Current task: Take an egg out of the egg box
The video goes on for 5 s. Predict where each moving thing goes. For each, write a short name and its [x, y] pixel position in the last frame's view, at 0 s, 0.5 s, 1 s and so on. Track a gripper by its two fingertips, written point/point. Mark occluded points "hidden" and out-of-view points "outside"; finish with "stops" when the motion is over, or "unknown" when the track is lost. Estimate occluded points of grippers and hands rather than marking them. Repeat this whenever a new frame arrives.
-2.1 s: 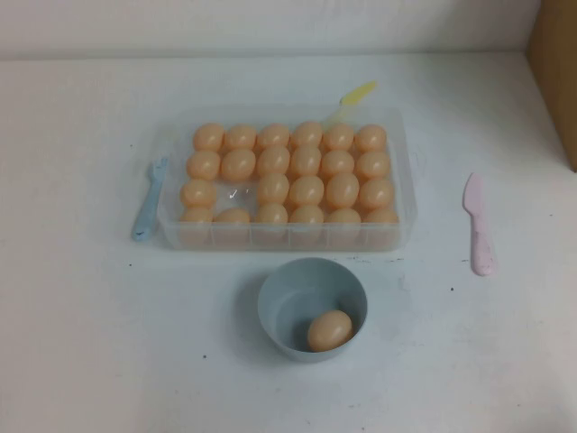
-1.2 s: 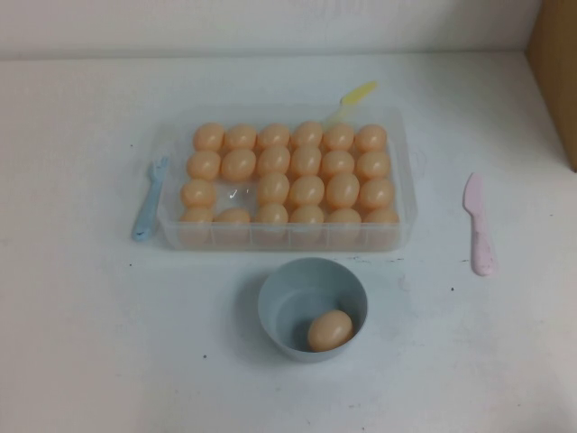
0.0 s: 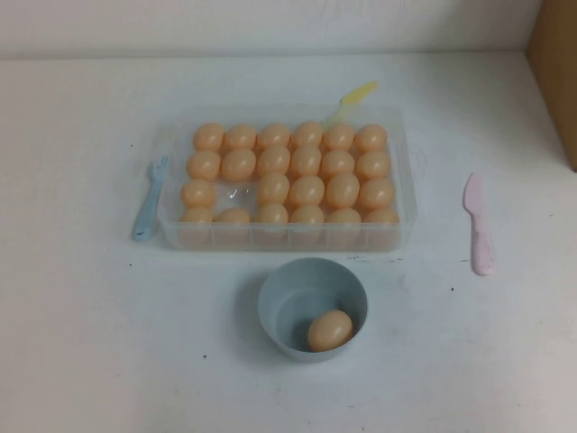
robot's right gripper: outside outside [520, 177]/[520, 177] [373, 159]/[389, 134] [343, 183]/[363, 159] [334, 178]/[360, 161] [331, 197]/[357, 182] [328, 198]/[352, 186] [328, 173]/[344, 165] [318, 167]/[350, 151] [327, 198]/[360, 184]

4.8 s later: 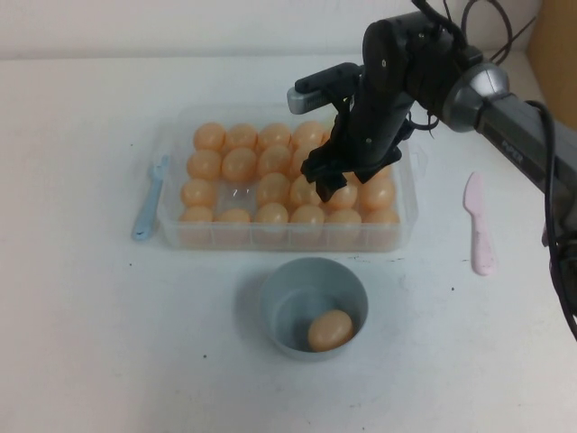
light brown egg: [340, 191] [342, 194] [336, 220] [330, 247] [311, 275] [294, 296] [287, 304] stops
robot's right gripper: [324, 194]/[357, 180] [326, 210]/[358, 197] [322, 171]/[349, 159] [298, 202]/[326, 182] [299, 293]/[326, 272] [298, 269]/[319, 252] [416, 230]/[417, 230] outside outside outside outside

